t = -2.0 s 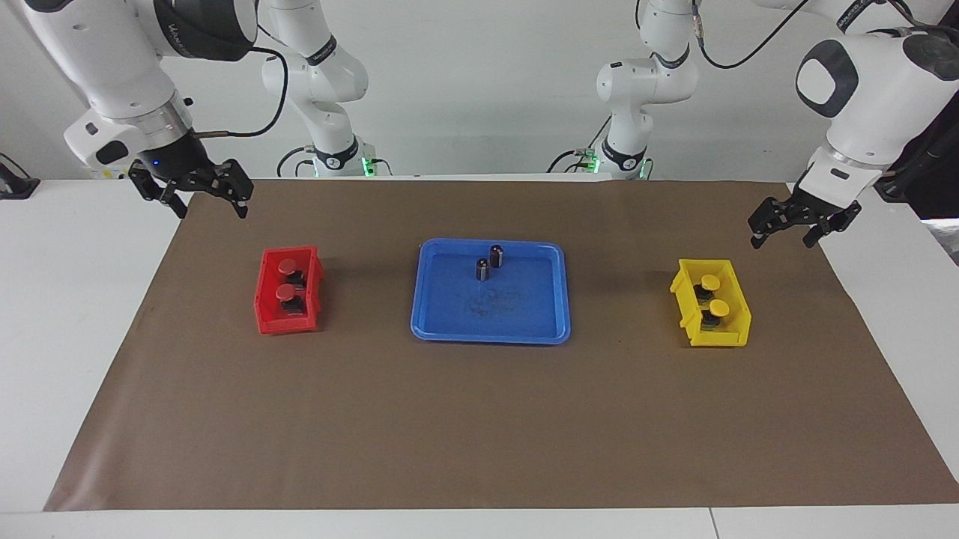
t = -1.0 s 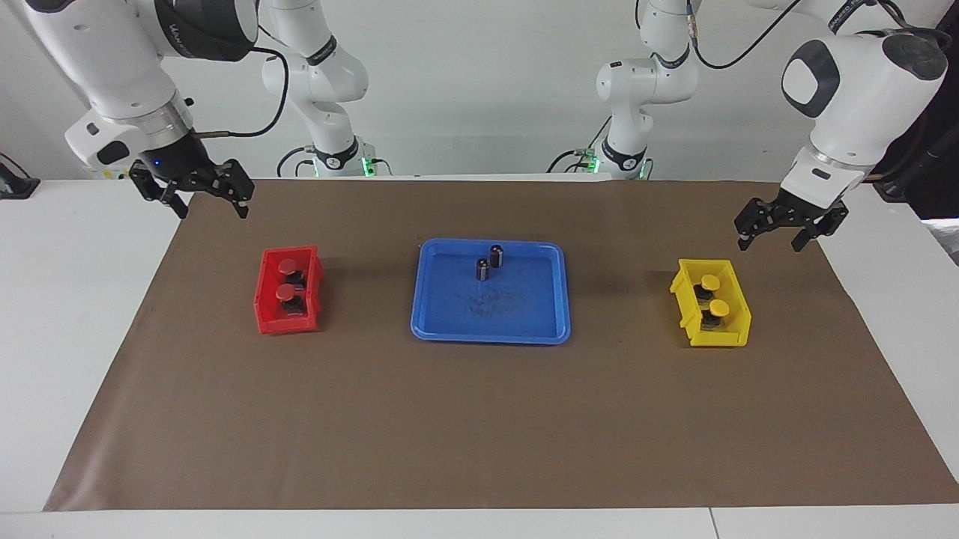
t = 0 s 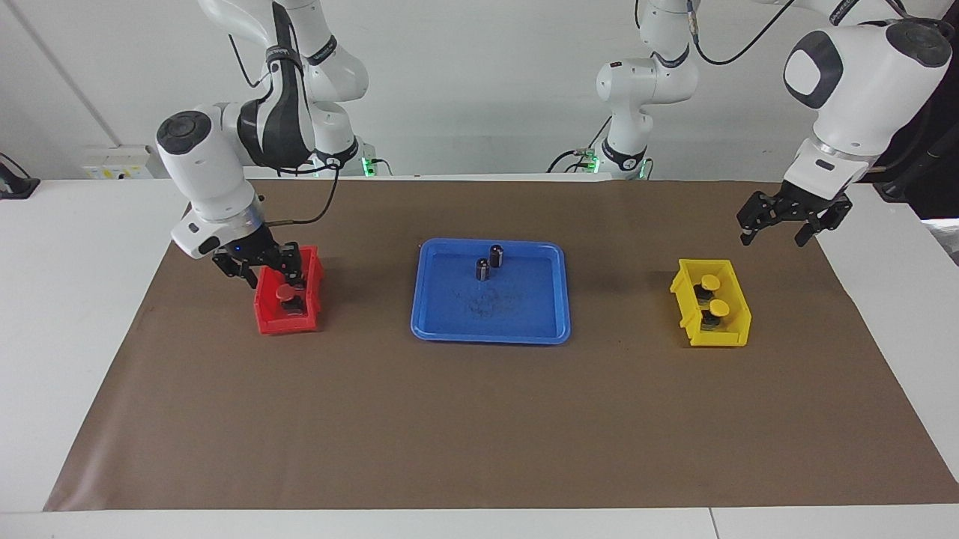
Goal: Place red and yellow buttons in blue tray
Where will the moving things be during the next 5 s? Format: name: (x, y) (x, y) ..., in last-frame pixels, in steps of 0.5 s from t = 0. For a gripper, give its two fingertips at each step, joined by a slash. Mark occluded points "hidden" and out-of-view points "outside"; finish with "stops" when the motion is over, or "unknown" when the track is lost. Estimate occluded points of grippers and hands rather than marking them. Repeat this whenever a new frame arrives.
red push button: (289, 298) (289, 298) (289, 298) (288, 298) (284, 286) (345, 281) (445, 291) (478, 296) stops
robot's left gripper: (749, 242)/(799, 242) (730, 214)/(780, 217) (731, 208)/(780, 213) (720, 222)/(768, 225) (721, 221)/(769, 224) (721, 221)/(768, 224) (724, 221)/(772, 224) (741, 233)/(786, 234) (726, 299)/(758, 298) (711, 307)/(741, 307) (706, 307)/(734, 307)
robot's right gripper: (255, 284)/(291, 282) (266, 294)/(299, 292) (268, 297)/(298, 295) (276, 303)/(297, 301) (263, 291)/(281, 289) (332, 283)/(351, 282) (462, 294)/(480, 293) (469, 303)/(484, 302) (462, 303)/(493, 301) (346, 286)/(394, 289) (270, 291)/(318, 288)

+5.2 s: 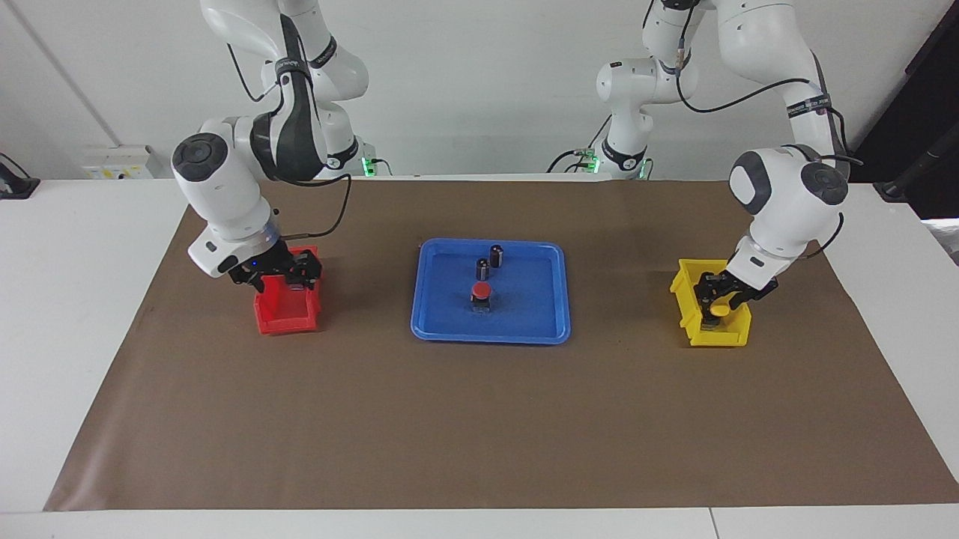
red push button: (292, 274) (292, 274) (292, 274) (292, 274) (291, 274) (285, 272) (286, 269) (374, 275) (435, 302) stops
yellow push button: (715, 313) (717, 314) (687, 301) (586, 290) (522, 294) (515, 299) stops
robot's left gripper: (706, 307)/(733, 307) (712, 309)/(731, 308) (723, 284)/(745, 284) (554, 277)/(573, 276) (508, 294)/(525, 293) (501, 292)/(536, 289) (557, 279)/(599, 276) (668, 253)/(715, 256) (721, 218)/(771, 223) (724, 268)/(758, 269) (701, 283)/(730, 283)
robot's right gripper: (264, 290)/(310, 287) (269, 279)/(308, 275) (272, 275)/(305, 272) (271, 270)/(303, 267) (274, 271)/(304, 269) (280, 272)/(298, 271) (266, 263)/(285, 261) (368, 271)/(389, 270) (424, 300)/(443, 299) (432, 302)/(450, 301) (423, 300)/(454, 300)

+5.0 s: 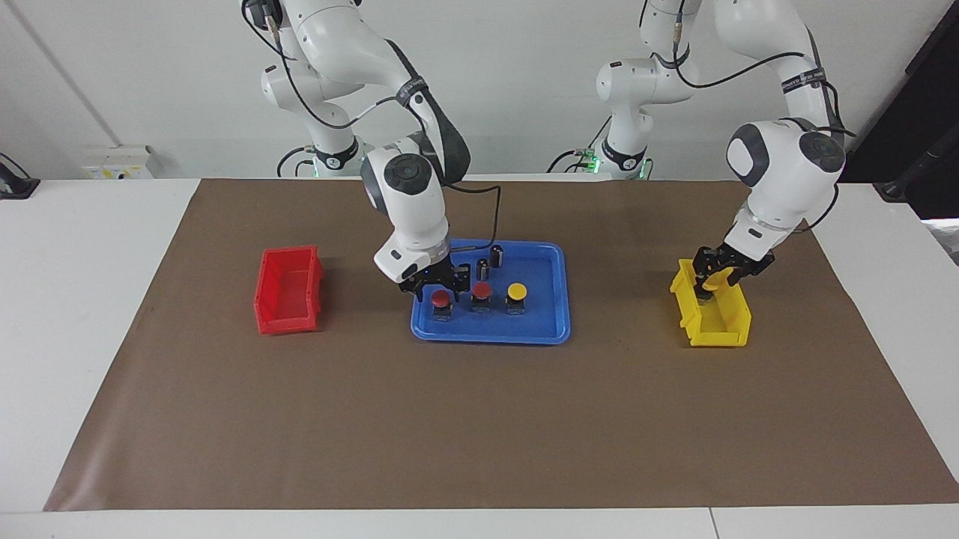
yellow push button: (707, 287) (708, 287) (711, 286) (732, 271) (647, 265) (564, 286) (551, 294) stops
robot's left gripper: (701, 283)/(730, 283) (701, 284)/(728, 284) (702, 285)/(725, 285) (731, 267)/(750, 267) (647, 260)/(667, 260) (557, 281)/(575, 281) (543, 291)/(560, 292) (537, 295)/(562, 295) (545, 271)/(587, 273) (669, 226)/(718, 229) (718, 210)/(771, 215)
robot's right gripper: (422, 299)/(454, 299) (343, 282)/(392, 288) (235, 223)/(290, 230) (175, 204)/(232, 206) (143, 191)/(199, 194) (161, 195)/(217, 195) stops

